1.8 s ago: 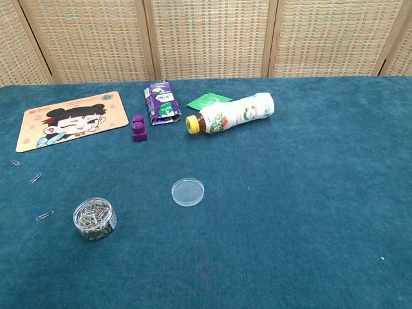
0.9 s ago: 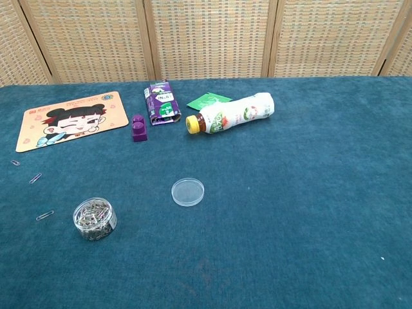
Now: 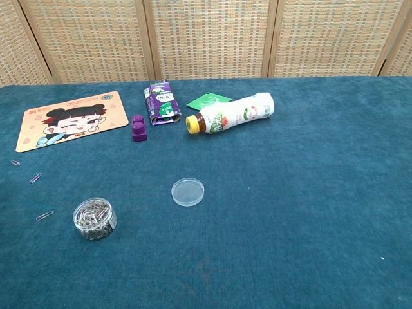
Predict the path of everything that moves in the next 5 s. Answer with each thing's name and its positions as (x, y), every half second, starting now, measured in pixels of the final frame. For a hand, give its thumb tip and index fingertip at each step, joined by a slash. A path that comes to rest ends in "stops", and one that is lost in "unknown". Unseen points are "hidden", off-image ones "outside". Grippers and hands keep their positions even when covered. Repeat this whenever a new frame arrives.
left robot hand: outside outside outside (10, 184)/(10, 182) (60, 193)/(60, 191) (72, 212)/(93, 173) (62, 216)/(101, 143) (17, 183)/(42, 141) (21, 189)/(38, 168) (42, 200)/(54, 188) (45, 200)/(53, 198)

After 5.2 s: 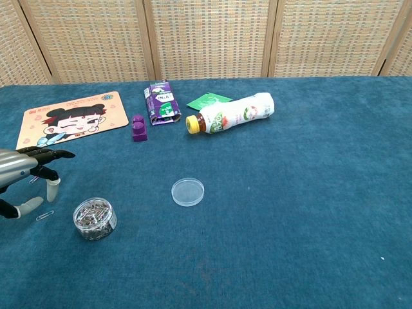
silver paper clip: (45, 216) (45, 216) (45, 216) (44, 216) (44, 216) (44, 216) (44, 217) (39, 219) (39, 183) (71, 198) hidden
left robot hand: (42, 199)/(50, 201) (44, 202)/(51, 207) (42, 209)/(50, 217) (34, 212)/(46, 209) (30, 213)/(43, 200) (36, 216)/(43, 208) (43, 219)/(49, 213) (42, 220)/(41, 218) (43, 184)/(41, 182) (73, 199)/(73, 197) (74, 212)/(111, 148)

